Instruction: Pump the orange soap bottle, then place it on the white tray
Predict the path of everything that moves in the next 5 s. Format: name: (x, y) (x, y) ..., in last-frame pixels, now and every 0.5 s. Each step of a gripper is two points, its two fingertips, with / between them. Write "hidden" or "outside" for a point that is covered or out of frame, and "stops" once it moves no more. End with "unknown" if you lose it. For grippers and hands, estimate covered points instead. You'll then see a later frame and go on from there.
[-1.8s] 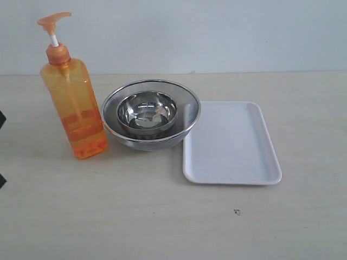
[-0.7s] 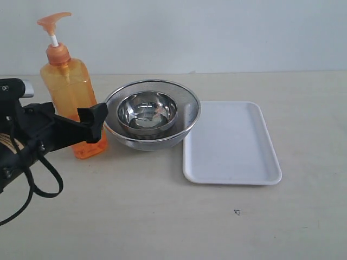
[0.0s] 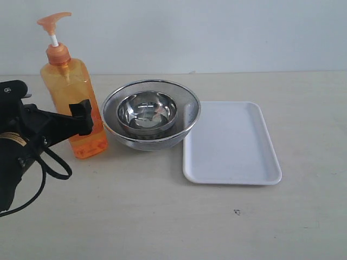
orange soap pump bottle: (73, 98) (69, 94) (69, 94) (69, 93) (66, 90) (64, 87) (63, 87) (62, 86) (60, 88) (52, 96) (63, 100)
robot's left gripper: (35, 110)/(87, 105) (15, 122)/(69, 114) (47, 103)/(97, 100) (46, 91)/(96, 87) (45, 93)/(95, 89) (13, 104)/(66, 95) (33, 92)/(83, 84) (35, 83)/(85, 76) (44, 80)/(79, 77) (30, 83)/(67, 92) (62, 82)/(93, 100)

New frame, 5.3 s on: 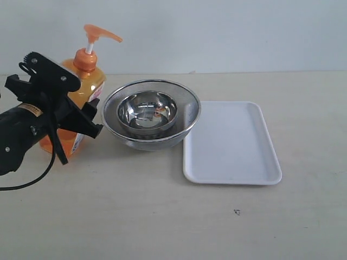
orange soap pump bottle: (72, 102) (74, 105) (75, 106) (80, 107) (83, 107) (85, 106) (80, 102) (78, 95) (75, 101) (70, 102) (66, 105)
robot's left gripper: (63, 82)/(94, 101) (65, 84)/(93, 107) (66, 85)/(93, 109) (77, 86)/(100, 113) (79, 87)/(101, 115) (82, 86)/(103, 114) (78, 82)/(100, 109) (73, 75)/(97, 102) (74, 78)/(97, 105) (71, 79)/(94, 105) (69, 79)/(92, 104)
robot's right gripper: outside outside outside (274, 19)/(274, 19) (166, 13)/(166, 13) (133, 35)/(133, 35) (133, 29)/(133, 29) (126, 29)/(126, 29) (117, 39)/(117, 39) (111, 54)/(111, 54) (108, 68)/(108, 68)

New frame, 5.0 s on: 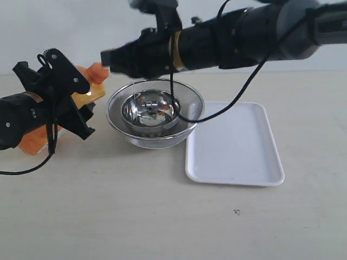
orange soap pump bottle: (66, 105) (71, 104) (76, 103) (76, 103) (76, 103) (76, 102) (77, 102) (73, 103) (72, 104) (70, 106) (67, 107)
robot's left gripper: (69, 79)/(92, 104) (79, 77)/(101, 103) (79, 77)/(101, 103) (79, 77)/(101, 103) (79, 77)/(101, 103) (80, 77)/(102, 103) (80, 77)/(103, 103) (78, 77)/(100, 103) (77, 78)/(99, 104) stops
robot's right gripper: (108, 68)/(108, 68) (96, 54)/(96, 54) (144, 21)/(144, 21) (136, 46)/(136, 46) (127, 63)/(128, 63) (123, 57)/(123, 57) (131, 36)/(131, 36) (122, 43)/(122, 43) (122, 50)/(122, 50) (121, 52)/(121, 52) (118, 56)/(118, 56)

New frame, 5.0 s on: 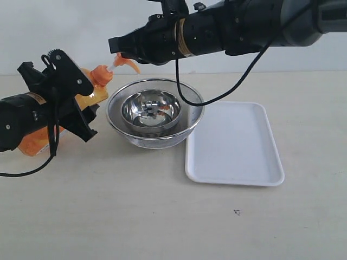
orange soap pump bottle: (67, 107) (70, 104) (65, 103) (67, 80) (71, 53) (147, 36) (233, 48) (243, 83) (236, 91) (231, 93) (231, 94)
robot's left gripper: (74, 79)/(97, 105) (78, 78)/(101, 103) (66, 76)/(94, 99) (23, 38)/(64, 54) outside/(67, 7) outside (230, 14)/(268, 24) (233, 53)/(267, 65) (222, 70)/(256, 79) (219, 73)/(253, 80) (215, 74)/(253, 81)
robot's right gripper: (119, 56)/(119, 56) (121, 36)/(121, 36) outside (311, 35)/(311, 35) (323, 65)/(323, 65) stops

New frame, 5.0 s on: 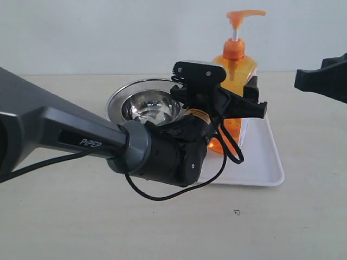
robot's left gripper: (213, 74)/(255, 81) (204, 59)/(259, 69) (165, 83)/(220, 100) (135, 153)/(137, 154) (36, 119)/(38, 121) outside outside outside outside stops

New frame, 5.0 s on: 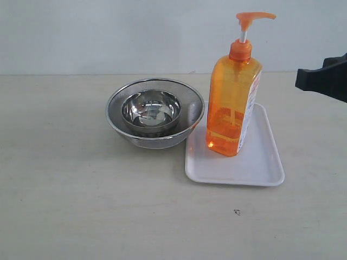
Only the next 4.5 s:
robot's right gripper: (325, 64)/(325, 64) (320, 66)/(320, 66) (314, 106)/(314, 106) (312, 113)/(312, 113) (333, 85)/(333, 85) (259, 121)/(259, 121) (300, 48)/(300, 48) (260, 81)/(281, 74) (218, 43)/(258, 33) (225, 54)/(244, 50)

